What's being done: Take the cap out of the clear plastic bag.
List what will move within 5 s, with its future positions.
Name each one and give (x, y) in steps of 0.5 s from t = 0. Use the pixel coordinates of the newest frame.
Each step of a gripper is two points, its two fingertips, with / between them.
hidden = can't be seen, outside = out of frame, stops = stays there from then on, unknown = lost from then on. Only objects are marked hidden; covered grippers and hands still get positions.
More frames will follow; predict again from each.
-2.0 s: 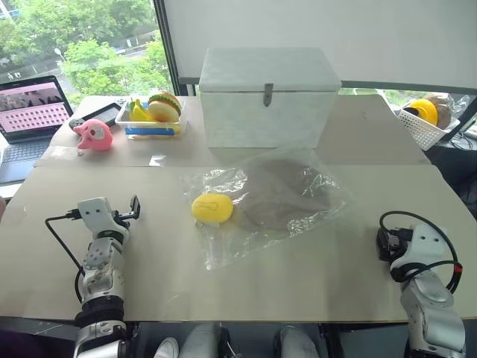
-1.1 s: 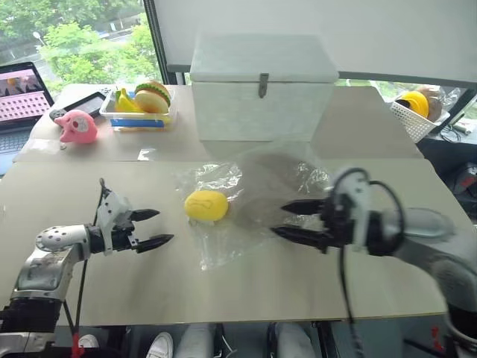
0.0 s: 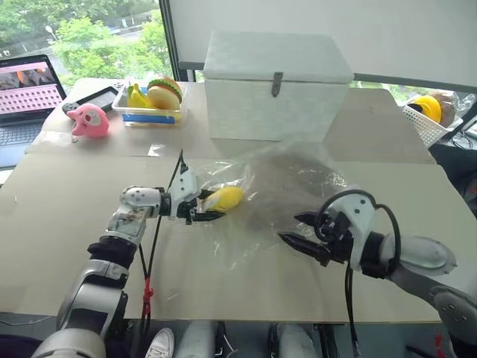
yellow plush toy: (223, 200) (216, 171) (168, 152) (145, 144) (153, 151) (152, 153) (149, 154) (146, 156) (146, 156) (145, 155) (140, 154)
clear plastic bag: (269, 198) (268, 198) (267, 197) (265, 197) (265, 197) (265, 197) (262, 196) (261, 192) (242, 219) (224, 247) (233, 233)
brown cap: (291, 191) (289, 190) (288, 190) (287, 190) (287, 190) (285, 189) (282, 189) (277, 184) (255, 208) (233, 233) (245, 204)
left gripper: (226, 214)/(217, 192) (219, 179)/(212, 176) (172, 156)/(159, 154) (151, 143)/(121, 141) (171, 128)/(165, 122) (178, 195)/(169, 172) (183, 205)/(175, 179) (189, 203)/(180, 177) (193, 203)/(185, 178) (198, 204)/(190, 179) (200, 207)/(192, 181)
right gripper: (277, 233)/(294, 216) (277, 236)/(294, 219) (278, 233)/(294, 218) (278, 232)/(294, 217) (322, 240)/(333, 222) (312, 230)/(327, 210) (306, 232)/(314, 213) (288, 220)/(294, 197) (277, 224)/(281, 209) (265, 228)/(268, 222) (280, 203)/(282, 200)

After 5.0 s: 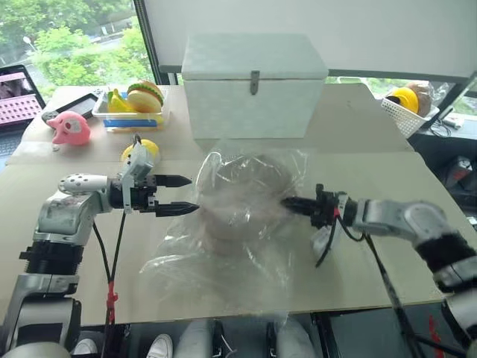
yellow plush toy: (140, 154) (135, 157) (144, 154) (149, 155) (154, 153) (154, 153) (152, 153) stops
clear plastic bag: (233, 233) (240, 220) (243, 220) (246, 218) (251, 217) (257, 209) (270, 192) (283, 186) (282, 184) (281, 184) (285, 189)
brown cap: (245, 204) (244, 191) (248, 192) (250, 190) (255, 191) (258, 188) (264, 179) (272, 176) (271, 173) (271, 172) (277, 177)
left gripper: (200, 207)/(192, 181) (202, 209)/(195, 183) (205, 216)/(199, 189) (204, 254)/(210, 219) (222, 263)/(226, 232) (230, 239)/(229, 230) (251, 204)/(250, 196) (271, 186)/(268, 178) stops
right gripper: (280, 203)/(282, 200) (284, 181)/(286, 179) (349, 233)/(360, 211) (285, 244)/(302, 226) (282, 236)/(302, 225) (283, 234)/(304, 222) (276, 229)/(297, 217) (279, 212)/(296, 196) (266, 211)/(275, 192) (275, 195)/(278, 190) (282, 201)/(284, 197)

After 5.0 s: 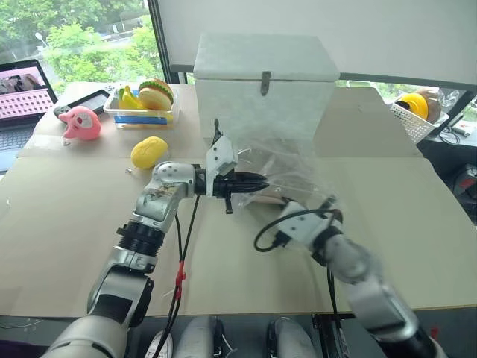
yellow plush toy: (149, 152) (152, 152) (151, 152) (149, 152) (148, 154) (149, 156) (153, 156) (157, 157) (159, 155) (160, 155) (163, 155)
clear plastic bag: (285, 189) (311, 199) (312, 184) (297, 187) (298, 187) (294, 188) (296, 190) (297, 192) (304, 194) (300, 194) (296, 194)
brown cap: (277, 177) (303, 205) (312, 191) (298, 187) (296, 185) (291, 186) (289, 186) (287, 186) (293, 186) (298, 189) (301, 190)
left gripper: (269, 185)/(267, 178) (267, 182)/(267, 176) (265, 183)/(263, 177) (261, 187)/(260, 180) (258, 200)/(257, 173) (260, 201)/(257, 174) (265, 204)/(260, 180) (269, 206)/(263, 186) (273, 200)/(268, 193) (270, 194)/(267, 185) (261, 187)/(254, 169)
right gripper: (282, 201)/(284, 197) (320, 206)/(324, 203) (334, 190)/(337, 186) (307, 189)/(311, 185) (302, 184)/(306, 181) (298, 188)/(302, 184) (292, 195)/(296, 191) (287, 203)/(291, 198) (294, 201)/(298, 197) (307, 210)/(311, 205) (315, 214)/(319, 210)

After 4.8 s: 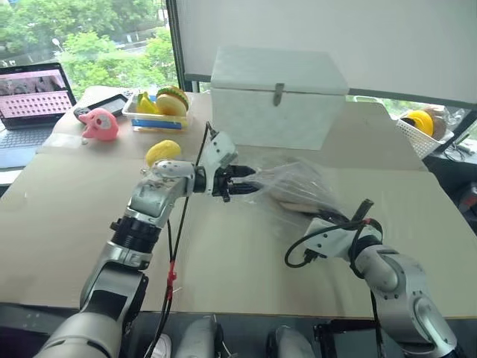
yellow plush toy: (163, 155) (163, 155) (162, 155) (160, 154) (154, 154) (147, 155) (148, 155) (147, 156) (149, 160) (150, 162) (153, 163)
clear plastic bag: (297, 195) (296, 194) (294, 193) (297, 194) (284, 192) (279, 192) (281, 198) (272, 198) (256, 216) (261, 221) (263, 223)
brown cap: (301, 190) (301, 190) (300, 190) (301, 195) (287, 196) (284, 166) (367, 46) (355, 150) (341, 208) (343, 211) (346, 210)
left gripper: (261, 188)/(256, 172) (262, 186)/(251, 166) (258, 180)/(256, 175) (258, 181)/(256, 177) (253, 173)/(252, 168) (252, 173)/(250, 169) (255, 176)/(253, 173) (238, 161)/(236, 158) (216, 187)/(213, 183) (221, 211)/(203, 193) (200, 209)/(174, 196)
right gripper: (315, 214)/(319, 210) (315, 214)/(319, 210) (315, 213)/(319, 209) (314, 215)/(317, 210) (296, 190)/(299, 186) (306, 141)/(311, 135) outside (343, 172)/(347, 166) (324, 237)/(327, 228) (315, 261)/(333, 239) (333, 249)/(359, 234)

